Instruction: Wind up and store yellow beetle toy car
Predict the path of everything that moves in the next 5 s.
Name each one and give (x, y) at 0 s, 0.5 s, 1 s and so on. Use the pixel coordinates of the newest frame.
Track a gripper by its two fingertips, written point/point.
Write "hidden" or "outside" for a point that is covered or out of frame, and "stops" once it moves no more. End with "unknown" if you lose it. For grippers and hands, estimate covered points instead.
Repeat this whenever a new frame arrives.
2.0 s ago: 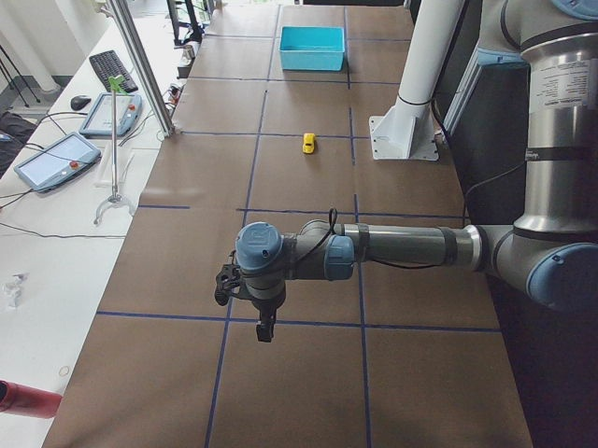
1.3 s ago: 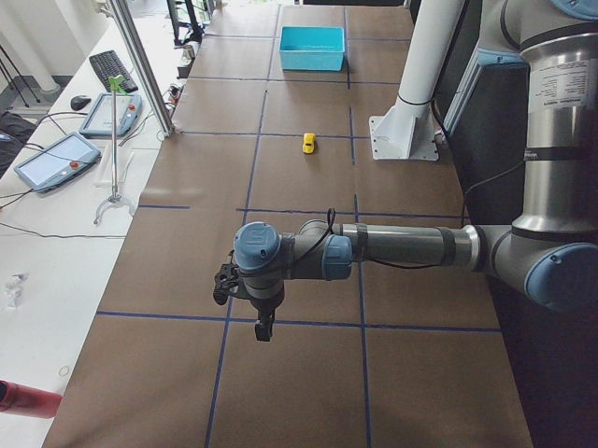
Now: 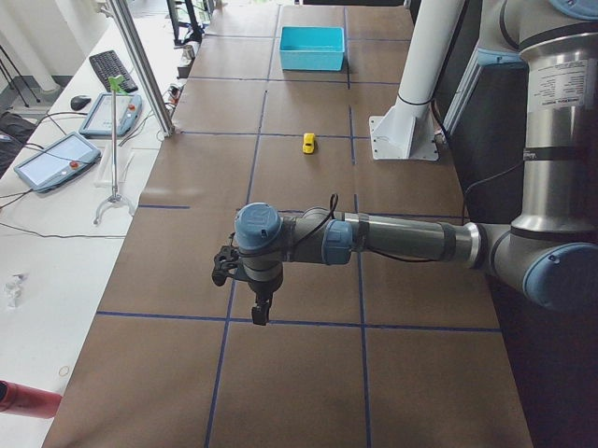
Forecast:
robot's left gripper: (266, 318)/(274, 285) (272, 257)/(286, 231) (266, 198)/(286, 181) (273, 162)/(297, 154) (295, 150)/(318, 146) (295, 139)/(318, 139) (292, 136)/(314, 137) (293, 138)/(314, 139) (299, 136)/(320, 137) stops

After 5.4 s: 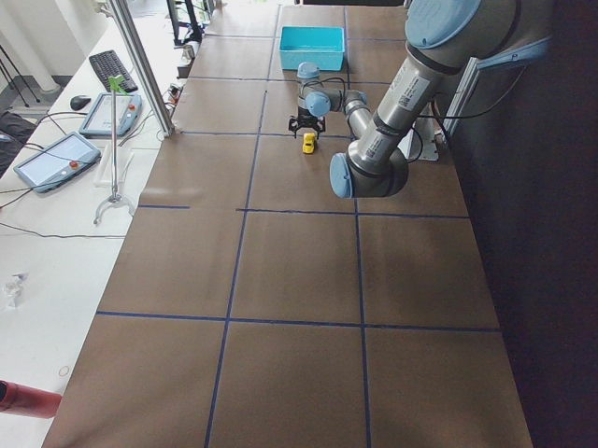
yellow beetle toy car: (308, 143) (309, 142) (310, 141) (310, 140) (307, 140) (302, 141) (299, 145) (296, 157) (294, 170) (300, 150) (312, 111)
robot's left gripper: (297, 137)/(317, 138) (299, 137)/(317, 138) (305, 139)/(317, 139) (306, 137)/(317, 137) (302, 132)/(314, 133) (298, 132)/(309, 133) (296, 139)/(307, 140) (292, 148)/(304, 149) (291, 162)/(303, 163) (287, 175)/(302, 176) (278, 179)/(300, 180)

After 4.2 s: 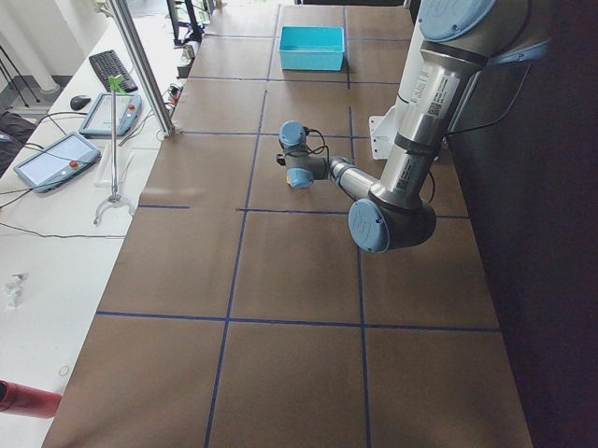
yellow beetle toy car: (292, 175) (304, 135) (316, 96) (322, 80) stops
robot's left gripper: (291, 167)/(303, 168) (283, 178)/(303, 179) (275, 179)/(298, 179) (266, 179)/(289, 173) (267, 177)/(289, 166) (255, 191)/(276, 175) (236, 220)/(257, 200) (227, 251)/(247, 231) (241, 283)/(256, 258) (256, 307)/(266, 276) (266, 324)/(272, 291)
robot's right gripper: (298, 4)/outside (298, 4)/outside (298, 4)/outside (298, 4)/outside (298, 4)/outside (298, 4)/outside (296, 3)/outside (292, 5)/outside (296, 23)/(286, 16) (317, 50)/(300, 47) (331, 68)/(313, 68)

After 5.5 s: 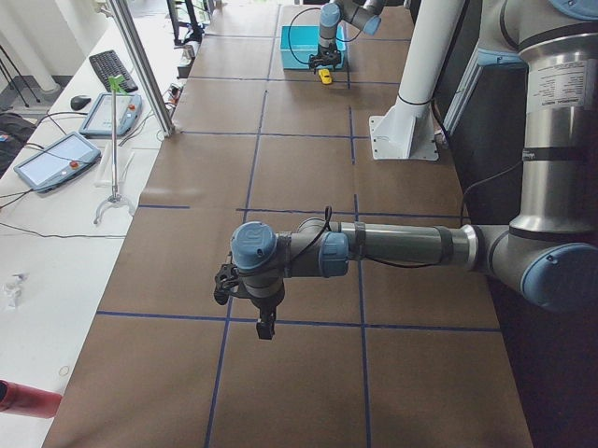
yellow beetle toy car: (324, 76) (324, 76) (324, 76) (324, 76) (325, 71) (323, 59) (312, 31) (313, 37) (313, 43) (312, 48) hidden
robot's right gripper: (331, 69)/(314, 72) (331, 68)/(314, 72) (331, 69)/(315, 73) (332, 71)/(316, 75) (330, 72)/(321, 74) (326, 60)/(317, 61) (316, 31)/(307, 32) (315, 30)/(306, 31) (317, 45)/(308, 46) (316, 51)/(307, 51) (314, 52)/(305, 53)

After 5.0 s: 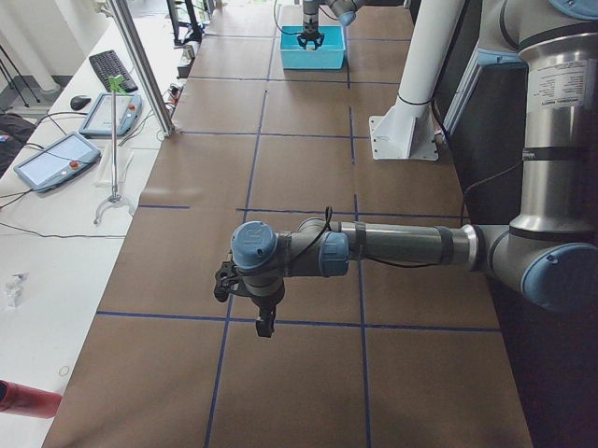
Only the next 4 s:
robot's right gripper: (314, 52)/(305, 53) (318, 49)/(303, 49) (321, 29)/(305, 27) (318, 8)/(304, 3) outside outside stops

